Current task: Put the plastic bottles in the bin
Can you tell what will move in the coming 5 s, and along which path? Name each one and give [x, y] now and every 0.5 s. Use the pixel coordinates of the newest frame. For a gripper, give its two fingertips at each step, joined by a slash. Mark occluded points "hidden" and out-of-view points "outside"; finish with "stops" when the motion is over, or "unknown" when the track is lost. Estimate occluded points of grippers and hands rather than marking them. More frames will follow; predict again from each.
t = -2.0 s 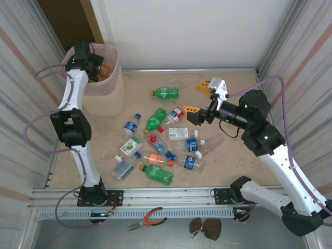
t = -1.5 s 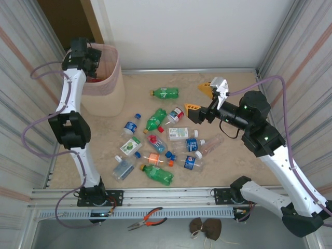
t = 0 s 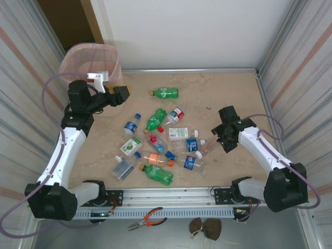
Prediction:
clear bottle with purple label: [210, 146] [210, 146] [209, 145] [213, 141] [216, 131] [201, 105] [189, 95] [185, 94] [183, 94] [178, 92] [150, 73]
robot's left gripper: [121, 87]/[130, 88] [124, 87]/[134, 89] [125, 87]/[134, 89] [126, 86]/[134, 88] [135, 85]/[143, 90] [155, 86]/[163, 97] [172, 91]/[182, 104] [183, 91]/[191, 106] [184, 95]/[190, 107] [182, 96]/[188, 107] [148, 73]/[157, 80]
robot's right gripper: [216, 135]/[224, 146] [215, 133]/[221, 143] [214, 136]/[219, 144] [222, 136]/[226, 143] [227, 119]/[232, 124] [206, 93]/[213, 94] [194, 88]/[201, 88] [188, 89]/[196, 89] [187, 89]/[194, 89] [185, 87]/[198, 86] [194, 84]/[209, 83]

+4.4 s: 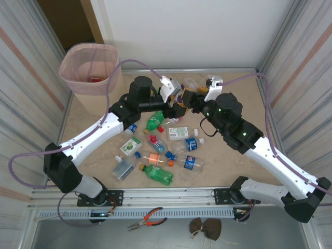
clear bottle with purple label: [183, 94] [161, 80] [105, 46] [94, 51] hidden hidden hidden hidden hidden hidden hidden
robot's left gripper: [183, 96]/[189, 107] [159, 81]/[167, 89] [104, 49]/[116, 52] [91, 55]/[102, 55] [98, 75]/[108, 74] [101, 80]/[113, 80] [98, 70]/[111, 70] [111, 67]/[125, 71] [130, 104]/[142, 110] [129, 116]/[141, 121] [128, 122]/[139, 127]
robot's right gripper: [186, 89]/[196, 88] [193, 84]/[207, 84] [193, 85]/[208, 84] [190, 86]/[205, 85] [191, 88]/[206, 87] [194, 89]/[209, 89] [194, 91]/[209, 91] [193, 92]/[208, 92] [193, 95]/[208, 95] stops

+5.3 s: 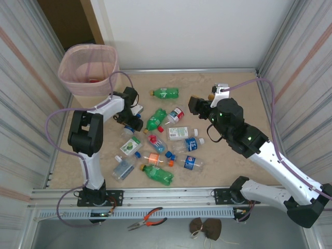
clear bottle with blue label and blue cap: [131, 127] [131, 127] [132, 114] [122, 94] [103, 74] [90, 61] [94, 72] [96, 81] hidden hidden hidden
robot's left gripper: [127, 125]/[138, 130] [129, 125]/[137, 129] [130, 118]/[138, 121] [128, 83]/[137, 87] [96, 55]/[106, 55] [82, 61]/[89, 54] [89, 75]/[93, 67] [92, 83]/[95, 70] [90, 73]/[95, 60] [108, 54]/[117, 50] [125, 84]/[136, 90]

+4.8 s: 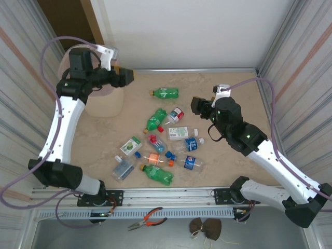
clear bottle with green fruit label: [130, 147] [130, 147] [130, 147] [130, 147] [129, 146] [128, 144] [125, 136] [120, 105] [114, 74] [93, 46] [95, 61]
robot's left gripper: [124, 69]/[134, 73] [130, 108]/[140, 116] [128, 126]/[139, 135] [131, 136]/[141, 145] [132, 139]/[141, 148] [133, 139]/[141, 146] [128, 129]/[136, 136] [126, 102]/[136, 106] [108, 63]/[120, 67] [84, 35]/[98, 37] [87, 48]/[99, 49]
robot's right gripper: [196, 98]/[212, 98] [196, 98]/[211, 98] [197, 100]/[212, 101] [199, 101]/[214, 102] [200, 102]/[215, 103] [201, 103]/[216, 104] [203, 103]/[218, 104] [203, 103]/[218, 104] [202, 103]/[217, 104] [201, 100]/[216, 102] [200, 100]/[215, 102]

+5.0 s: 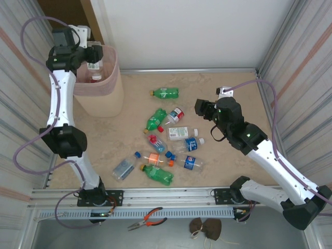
robot's left gripper: [87, 49]/[99, 50] [95, 73]/[106, 74] [99, 80]/[110, 81] [96, 73]/[110, 74] [94, 61]/[108, 63] [110, 80]/[123, 87] [117, 126]/[128, 136] [121, 138]/[131, 151] [124, 145]/[138, 153] [116, 161]/[134, 165] [118, 164]/[136, 166]
robot's right gripper: [200, 100]/[215, 102] [200, 100]/[215, 102] [200, 100]/[215, 102] [200, 101]/[215, 102] [201, 101]/[216, 102] [200, 102]/[215, 104] [198, 103]/[213, 104] [197, 105]/[211, 106] [198, 105]/[212, 107] [195, 106]/[209, 108] [194, 106]/[207, 107]

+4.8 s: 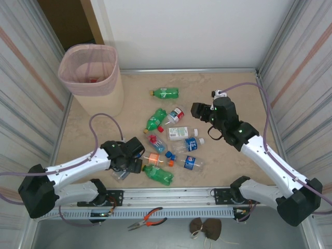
pale blue water bottle with blue cap: [126, 167] [125, 167] [124, 167] [125, 162] [122, 134] [119, 105] [109, 68] [96, 57] [92, 60] [95, 66] [98, 72]
robot's left gripper: [118, 164]/[136, 167] [118, 165]/[132, 165] [120, 165]/[133, 164] [122, 167]/[132, 166] [122, 145]/[132, 145] [114, 104]/[125, 102] [102, 61]/[113, 56] [84, 54]/[90, 44] [93, 68]/[95, 57] [93, 71]/[94, 57] [89, 59]/[94, 45]

